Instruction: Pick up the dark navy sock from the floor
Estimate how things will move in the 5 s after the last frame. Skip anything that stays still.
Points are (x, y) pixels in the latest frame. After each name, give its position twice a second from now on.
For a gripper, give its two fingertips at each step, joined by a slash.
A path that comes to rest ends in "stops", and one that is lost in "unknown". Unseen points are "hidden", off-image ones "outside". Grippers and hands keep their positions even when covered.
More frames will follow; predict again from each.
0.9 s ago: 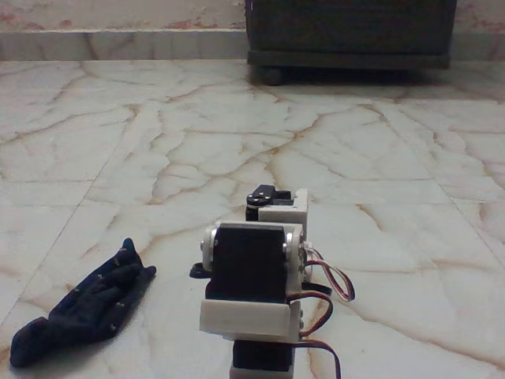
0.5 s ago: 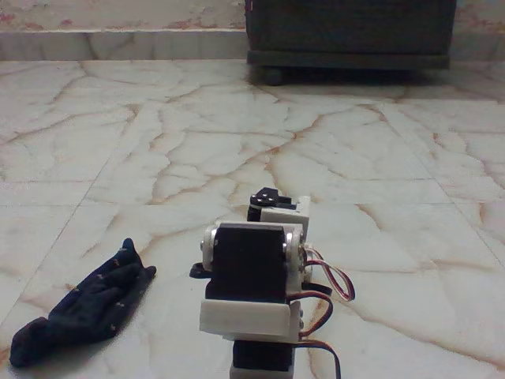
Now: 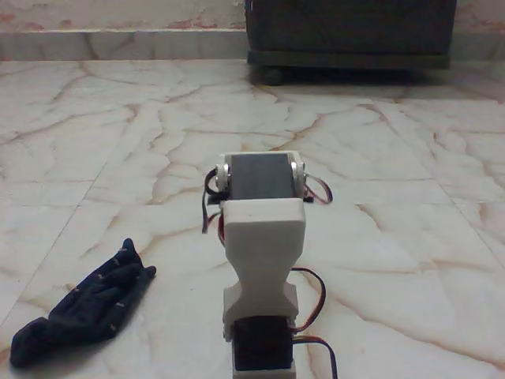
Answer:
dark navy sock: (87, 308) (87, 308) (87, 308) (87, 308) (87, 310) (88, 312) (134, 315) (199, 289) (263, 252) (284, 237) (291, 226)
gripper: (254, 224)/(254, 224) (191, 272)/(186, 265) (157, 278)/(151, 270) (132, 303)/(125, 296) (129, 332)/(123, 325) (131, 333)/(131, 333) (181, 303)/(181, 303) (240, 244)/(240, 244) (287, 211)/(287, 211) (288, 201)/(288, 201) (291, 189)/(291, 189)

